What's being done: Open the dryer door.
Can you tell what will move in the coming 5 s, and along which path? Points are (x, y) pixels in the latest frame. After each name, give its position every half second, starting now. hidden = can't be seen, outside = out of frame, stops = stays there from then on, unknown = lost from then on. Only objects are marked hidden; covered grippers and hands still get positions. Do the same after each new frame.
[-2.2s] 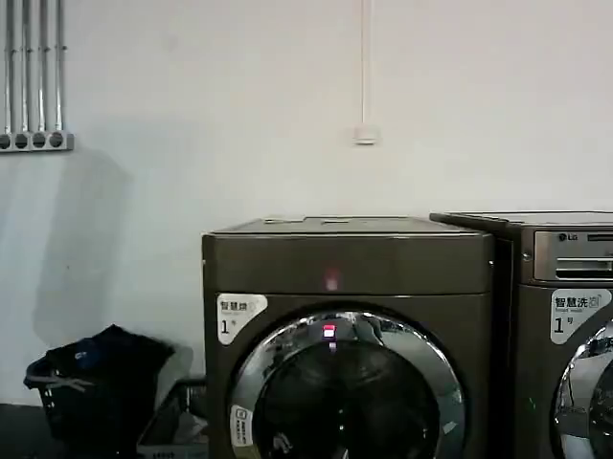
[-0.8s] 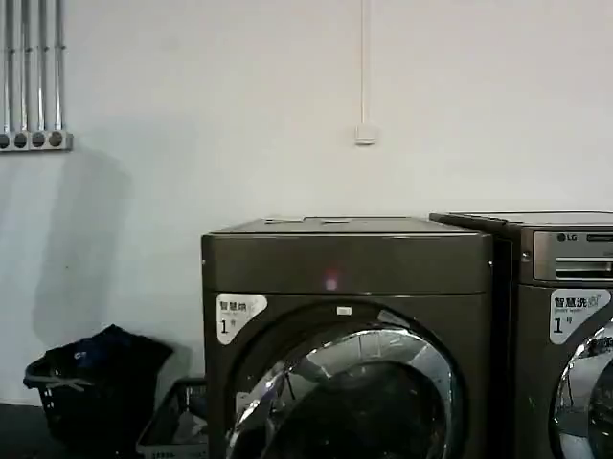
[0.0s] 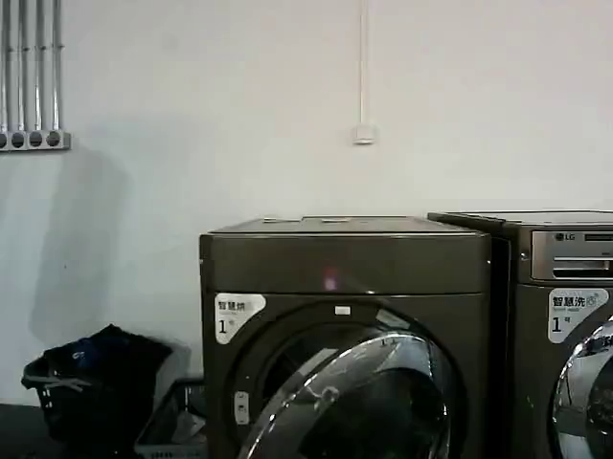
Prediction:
round chrome-rimmed dryer door: (352, 402) (358, 403) (361, 403) (364, 403) (371, 404) (392, 405) (414, 406) (438, 407) (472, 410) (497, 410) (521, 409)

